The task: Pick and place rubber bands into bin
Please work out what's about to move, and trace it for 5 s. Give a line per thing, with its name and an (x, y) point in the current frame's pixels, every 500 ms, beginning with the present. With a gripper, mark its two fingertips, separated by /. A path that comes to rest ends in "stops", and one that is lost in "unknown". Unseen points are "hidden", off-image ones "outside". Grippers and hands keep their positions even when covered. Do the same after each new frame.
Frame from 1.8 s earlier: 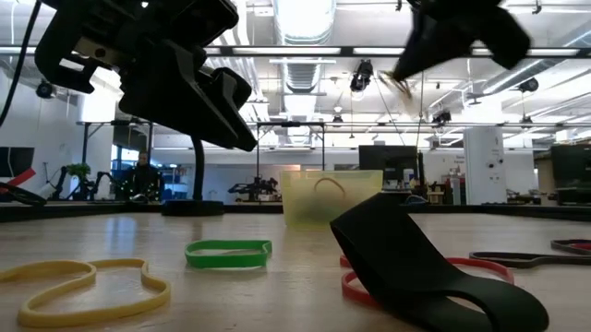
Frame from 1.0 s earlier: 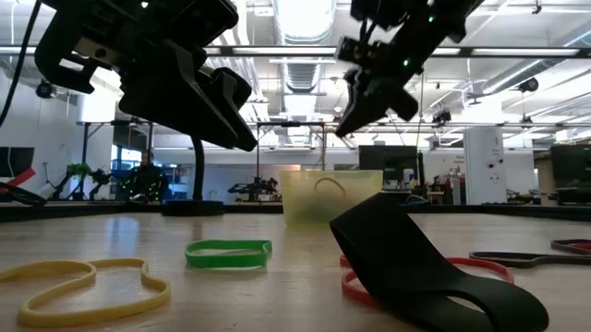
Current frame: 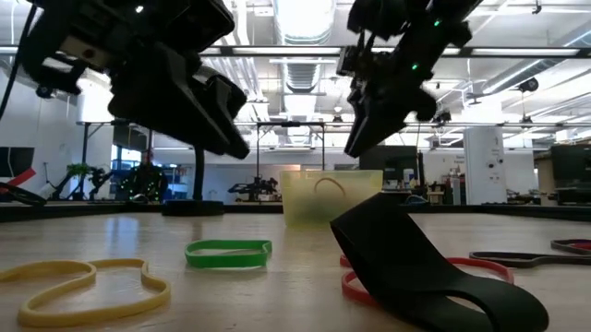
green rubber band: (228, 254) (229, 253) (230, 253) (229, 251) (239, 221) (280, 177) (300, 160) (313, 150) hidden hidden hidden
robot's left gripper: (242, 153)/(227, 150) (249, 217)/(241, 214) (239, 249)/(233, 251) (226, 252)/(226, 252) (252, 200)/(252, 200) (286, 142)/(286, 142) (315, 128)/(315, 128) (317, 132)/(317, 132) (318, 134)/(320, 135) (313, 143)/(316, 144) (313, 144)/(314, 145)
robot's right gripper: (351, 158)/(347, 155) (397, 153)/(389, 153) (420, 154)/(413, 154) (430, 158)/(424, 157) (432, 159)/(426, 158) (464, 171)/(459, 170) (468, 183)/(463, 182) (460, 181)/(456, 179) (459, 181)/(454, 178) (474, 184)/(469, 183) (558, 185)/(539, 187)

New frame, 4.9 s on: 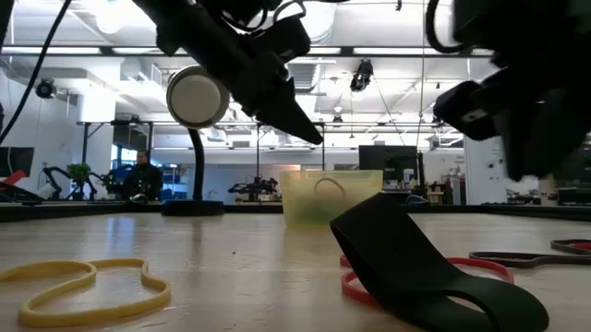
thin black rubber band: (543, 255) (543, 255) (543, 255) (538, 252) (527, 245) (515, 237) (461, 215) (397, 189) (332, 163) hidden hidden
red rubber band: (582, 247) (582, 247) (582, 247) (581, 244) (580, 236) (578, 228) (579, 234) (580, 243) (581, 252) stops
robot's left gripper: (315, 141)/(316, 142) (296, 161)/(296, 162) (277, 172)/(276, 174) (285, 125)/(285, 125) (264, 82)/(261, 78) (235, 88)/(231, 85) (197, 135)/(192, 133) (181, 155)/(175, 153) (170, 154)/(162, 152) (167, 153)/(158, 150) (140, 137)/(114, 124)
robot's right gripper: (529, 178)/(514, 180) outside/(558, 239) outside outside outside/(585, 279) (567, 255)/(567, 255) (445, 116)/(445, 116) (356, 97)/(356, 97) (349, 145)/(349, 145) (355, 157)/(350, 155) (383, 148)/(371, 147)

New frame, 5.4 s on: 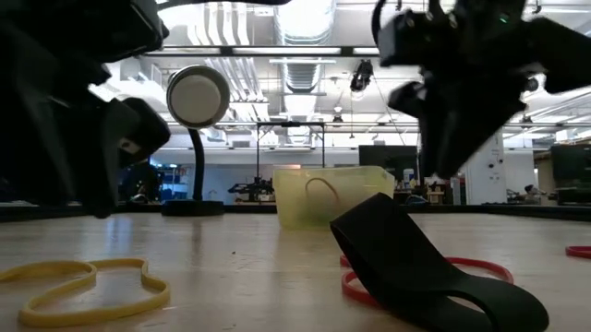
yellow rubber band: (83, 291) (84, 290) (87, 283) (87, 269) (159, 201) (259, 103) (322, 117) (332, 152) hidden hidden hidden
robot's left gripper: (106, 204)/(72, 197) (76, 228)/(34, 224) (79, 282)/(42, 292) (77, 280)/(77, 281) (175, 162)/(175, 162) (270, 87)/(270, 87) (320, 88)/(320, 88) (330, 137)/(330, 137) (330, 135)/(335, 138) (325, 131)/(328, 133) (324, 136)/(325, 136)
robot's right gripper: (441, 177)/(427, 176) (474, 208)/(463, 204) (471, 168)/(464, 168) (475, 168)/(468, 167) (475, 168)/(468, 167) (473, 168)/(467, 167) (479, 177)/(473, 175) stops

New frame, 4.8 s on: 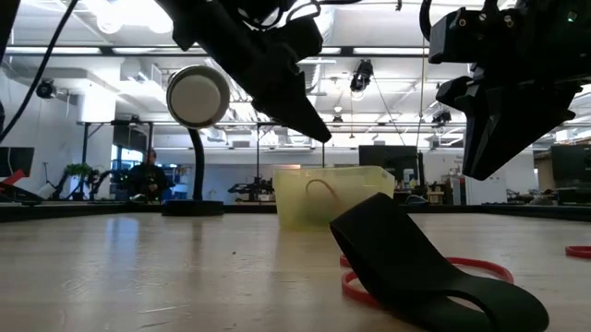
red rubber band: (581, 252) (581, 252) (581, 252) (581, 252) (581, 252) (580, 252) (566, 247) (507, 172) (435, 107) (380, 105) (340, 124)
robot's left gripper: (323, 139)/(324, 139) (308, 138)/(306, 137) (272, 139)/(262, 137) (266, 150)/(257, 148) (265, 150)/(257, 148) (265, 150)/(257, 149) (265, 150)/(256, 149) (266, 150)/(257, 148) (265, 150)/(256, 149) (231, 159)/(221, 159) (183, 115)/(173, 112)
robot's right gripper: (475, 178)/(469, 176) (525, 186)/(515, 187) outside outside outside outside outside (514, 151)/(514, 151) (419, 63)/(419, 63) (395, 91)/(395, 91) (357, 114)/(357, 114)

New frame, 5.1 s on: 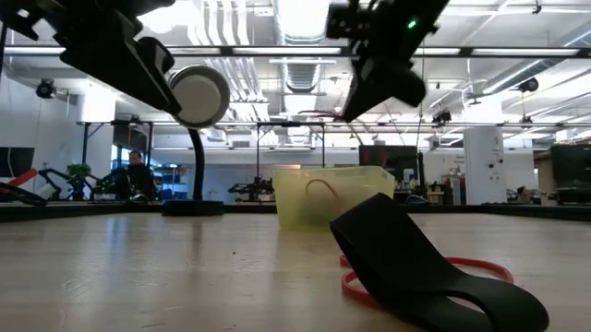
red rubber band: (332, 127) (344, 172) hidden hidden hidden hidden hidden hidden hidden hidden hidden
robot's left gripper: (178, 110)/(168, 106) (170, 117)/(159, 113) (175, 113)/(164, 108) (207, 75)/(195, 67) (263, 76)/(232, 70) (329, 123)/(292, 119) (345, 127)/(311, 116) (368, 154)/(338, 147) (378, 185)/(347, 185) (372, 249)/(347, 260) (379, 232)/(354, 237)
robot's right gripper: (347, 119)/(347, 119) (350, 167)/(350, 167) (362, 182)/(359, 181) (355, 158)/(349, 156) (414, 110)/(398, 113) (504, 192)/(487, 193) (537, 229)/(521, 228) (521, 227)/(507, 225) (520, 226)/(506, 225) stops

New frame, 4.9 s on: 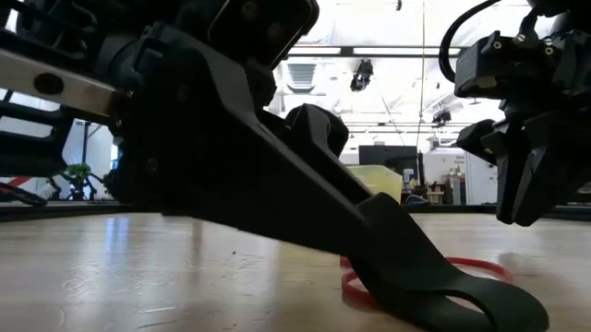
wide black rubber band: (432, 272) (435, 259) (427, 170) (406, 129) hidden hidden hidden hidden hidden hidden hidden
robot's left gripper: (381, 231)/(355, 236) (369, 236)/(364, 237) (396, 113)/(396, 112) (382, 134)/(383, 134) (348, 145)/(349, 145) (339, 141)/(344, 144) (323, 86)/(327, 87) (271, 71)/(266, 70) (257, 64)/(250, 60) (252, 73)/(244, 71) (250, 77)/(242, 76)
robot's right gripper: (517, 224)/(505, 223) (516, 224)/(505, 223) (516, 225)/(505, 223) (519, 227)/(507, 226) (519, 232)/(508, 231) (518, 232)/(507, 230) (485, 198)/(473, 199) (447, 193)/(430, 194) (408, 268)/(385, 260) (408, 246)/(376, 237) (390, 259)/(364, 249)

